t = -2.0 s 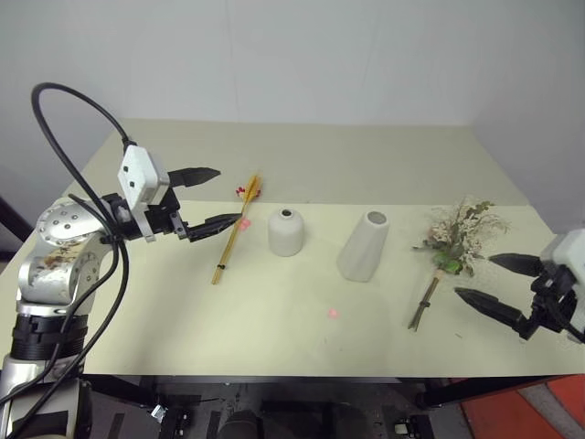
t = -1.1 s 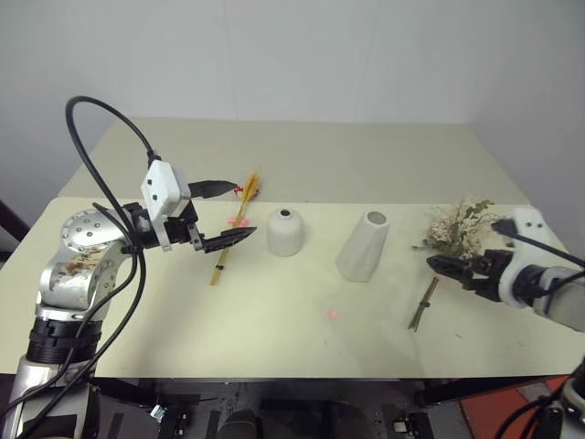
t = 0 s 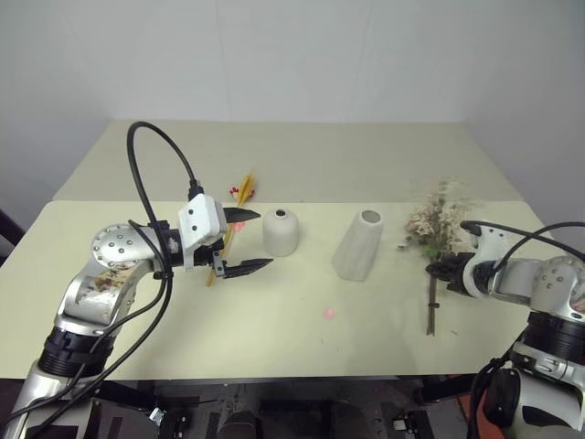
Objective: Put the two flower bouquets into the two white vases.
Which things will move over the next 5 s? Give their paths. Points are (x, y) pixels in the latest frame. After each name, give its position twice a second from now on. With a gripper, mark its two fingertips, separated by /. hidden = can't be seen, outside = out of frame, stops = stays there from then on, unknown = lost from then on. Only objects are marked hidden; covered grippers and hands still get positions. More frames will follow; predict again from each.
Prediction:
white and green flower bouquet: (436, 243) (535, 80) (512, 78) (492, 80) (469, 89) (434, 99) (418, 122) (393, 151) stops
left gripper: (261, 215)/(273, 260) (261, 212)/(275, 255) (260, 213)/(274, 257) (259, 214)/(272, 258) (259, 214)/(271, 257) (258, 213)/(271, 256) (255, 212)/(270, 256) (240, 203)/(260, 244) (207, 182)/(239, 208) (209, 187)/(239, 208) (214, 203)/(243, 223)
right gripper: (426, 269)/(432, 266) (491, 113)/(497, 115) (456, 120)/(463, 121) (428, 130)/(434, 132) (411, 149)/(419, 151) (383, 164)/(398, 167) (368, 182)/(397, 182) (364, 211)/(399, 201) (386, 244)/(415, 217) (387, 267)/(415, 239) (383, 266)/(411, 239)

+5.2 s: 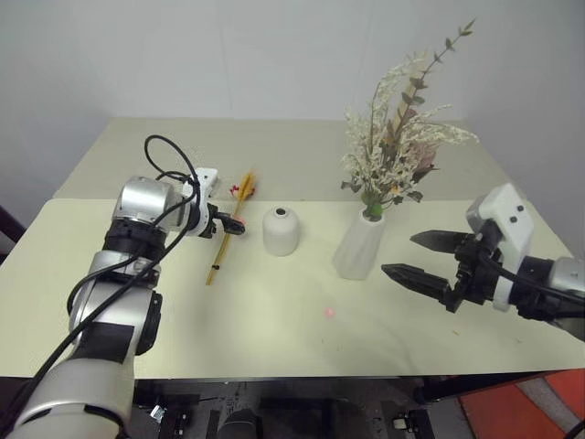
yellow wheat bouquet with pink flowers: (234, 221) (235, 221) (238, 179) (238, 100) (249, 80) (261, 96) (266, 98) (271, 102) (277, 109) (288, 116) (294, 123)
left gripper: (216, 209)/(245, 230) (223, 230)/(239, 242) (232, 208)/(238, 211) (246, 138)/(251, 139) (263, 120)/(268, 120) (274, 136)/(278, 136) (279, 140)/(283, 140) (283, 146)/(288, 146) (285, 153)/(290, 153) (290, 161)/(297, 161) (291, 169)/(303, 172)
right gripper: (381, 266)/(409, 239) (382, 265)/(412, 238) (386, 265)/(417, 236) (382, 265)/(414, 231) (378, 268)/(414, 232) (381, 269)/(419, 234) (383, 268)/(422, 234) (383, 268)/(421, 236) (381, 270)/(419, 238) stops

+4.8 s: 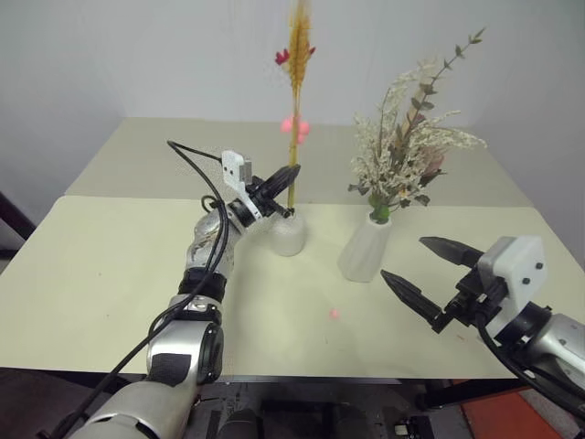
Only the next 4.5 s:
yellow wheat bouquet with pink flowers: (295, 121) (292, 126) (277, 129) (290, 122) (299, 134) (300, 134) (306, 137) (319, 143) stops
left gripper: (292, 166)/(301, 166) (289, 174)/(306, 181) (281, 175)/(310, 191) (285, 167)/(309, 188) (285, 171)/(305, 191) (273, 164)/(296, 175) (291, 171)/(312, 185) (273, 169)/(290, 188) (224, 181)/(243, 209) (184, 190)/(206, 226)
right gripper: (381, 270)/(419, 240) (379, 272)/(417, 241) (378, 273)/(416, 243) (376, 275)/(414, 245) (375, 278)/(413, 249) (373, 281)/(409, 252) (374, 282)/(410, 254) (392, 282)/(428, 252) (437, 281)/(471, 247) (473, 280)/(506, 243)

